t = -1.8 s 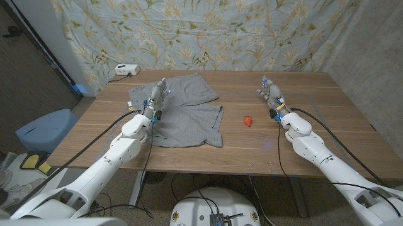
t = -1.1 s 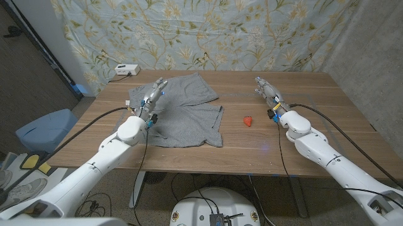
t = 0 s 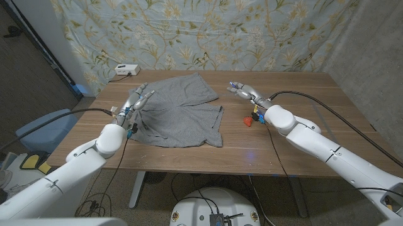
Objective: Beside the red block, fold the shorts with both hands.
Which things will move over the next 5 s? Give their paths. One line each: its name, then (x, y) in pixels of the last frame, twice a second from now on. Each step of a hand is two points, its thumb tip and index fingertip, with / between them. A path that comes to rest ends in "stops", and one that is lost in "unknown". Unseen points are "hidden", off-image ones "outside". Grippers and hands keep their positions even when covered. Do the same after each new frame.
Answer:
left robot hand: (154, 91)/(147, 83) (150, 98)/(143, 90) (147, 105)/(141, 96) (148, 112)/(142, 102) (147, 118)/(142, 107) (146, 123)/(142, 111) (143, 129)/(141, 113) (141, 131)/(142, 117) (140, 131)/(144, 124) (137, 131)/(141, 125) (138, 130)/(140, 124)
right robot hand: (227, 89)/(230, 83) (220, 100)/(221, 93) (214, 111)/(214, 102) (210, 121)/(211, 111) (207, 131)/(207, 119) (205, 140)/(204, 126) (205, 142)/(204, 132) (205, 140)/(205, 133) (205, 138)/(205, 132) (207, 137)/(208, 131) (209, 135)/(209, 129)

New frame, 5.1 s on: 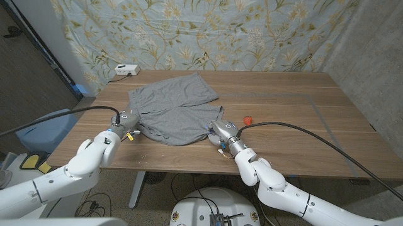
grey shorts: (177, 110) (178, 109) (179, 108) (180, 108) (180, 110) (180, 111) (181, 110) (180, 108) (179, 107) (173, 105) (168, 105)
left robot hand: (138, 129)/(140, 124) (138, 128)/(139, 121) (138, 126)/(138, 119) (137, 125)/(137, 118) (131, 131)/(130, 121) (127, 133)/(128, 123) (127, 127)/(128, 120) (130, 126)/(131, 121) (130, 124)/(132, 120) (122, 120)/(124, 116) (118, 118)/(120, 114)
right robot hand: (209, 135)/(209, 128) (215, 130)/(214, 123) (220, 126)/(220, 118) (225, 119)/(224, 112) (223, 106)/(221, 99) (216, 92)/(214, 85) (208, 81)/(205, 74) (200, 76)/(197, 70) (194, 72)/(191, 66) (189, 68)/(186, 62) (186, 65)/(182, 60)

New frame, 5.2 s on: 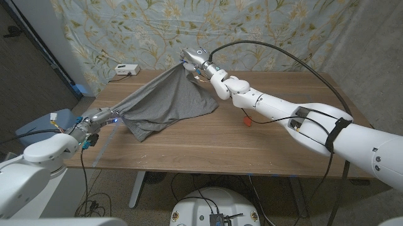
left robot hand: (118, 118)/(120, 114) (120, 121)/(123, 117) (114, 115)/(117, 116) (108, 109)/(108, 114) (113, 105)/(105, 107) (130, 107)/(121, 100) (139, 115)/(131, 101) (143, 122)/(134, 107) (146, 122)/(137, 110) (149, 123)/(139, 113) (155, 122)/(144, 114)
right robot hand: (184, 64)/(181, 59) (182, 67)/(179, 62) (180, 68)/(182, 63) (179, 68)/(185, 63) (184, 68)/(191, 63) (188, 73)/(191, 68) (185, 80)/(185, 76) (186, 87)/(182, 83) (186, 91)/(184, 87) (186, 96)/(186, 92) (187, 98)/(188, 94)

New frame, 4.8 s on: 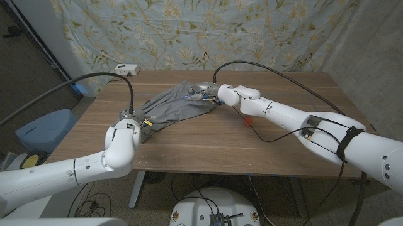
left robot hand: (150, 123)/(141, 114) (162, 119)/(147, 114) (165, 119)/(146, 112) (166, 118)/(147, 111) (168, 118)/(147, 110) (169, 118)/(147, 109) (170, 116)/(152, 109) (171, 114)/(157, 108) (167, 117)/(157, 111) (164, 121)/(158, 115) (161, 120)/(157, 115)

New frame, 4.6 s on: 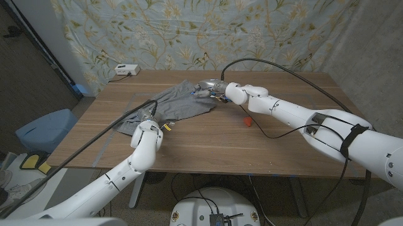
grey shorts: (165, 108) (164, 107) (164, 106) (164, 106) (170, 103) (175, 100) (179, 99) (180, 99) (181, 99) (182, 99) (185, 100)
left robot hand: (163, 121)/(158, 116) (161, 120)/(157, 114) (159, 119)/(156, 113) (159, 115)/(158, 109) (160, 105)/(162, 99) (165, 99)/(168, 93) (167, 95)/(172, 90) (167, 92)/(173, 89) (168, 90)/(174, 88) (173, 90)/(179, 88) (189, 91)/(195, 89)
right robot hand: (193, 95)/(192, 92) (192, 100)/(191, 97) (191, 105)/(191, 101) (190, 107)/(190, 103) (190, 108)/(190, 103) (191, 109)/(191, 104) (192, 109)/(191, 104) stops

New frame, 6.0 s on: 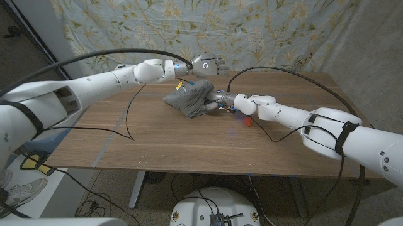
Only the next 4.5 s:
left robot hand: (225, 73)/(229, 68) (220, 53)/(232, 43) (213, 48)/(224, 34) (200, 48)/(206, 31) (184, 51)/(186, 32) (169, 55)/(164, 41) (159, 60)/(154, 49) (154, 63)/(149, 54) (153, 64)/(147, 55) (151, 66)/(145, 57)
right robot hand: (202, 108)/(200, 102) (204, 107)/(203, 100) (205, 94)/(205, 85) (215, 77)/(215, 71) (210, 75)/(212, 68) (200, 81)/(203, 75) (199, 85)/(204, 78) (198, 89)/(204, 82) (199, 88)/(202, 83) (196, 81)/(201, 76)

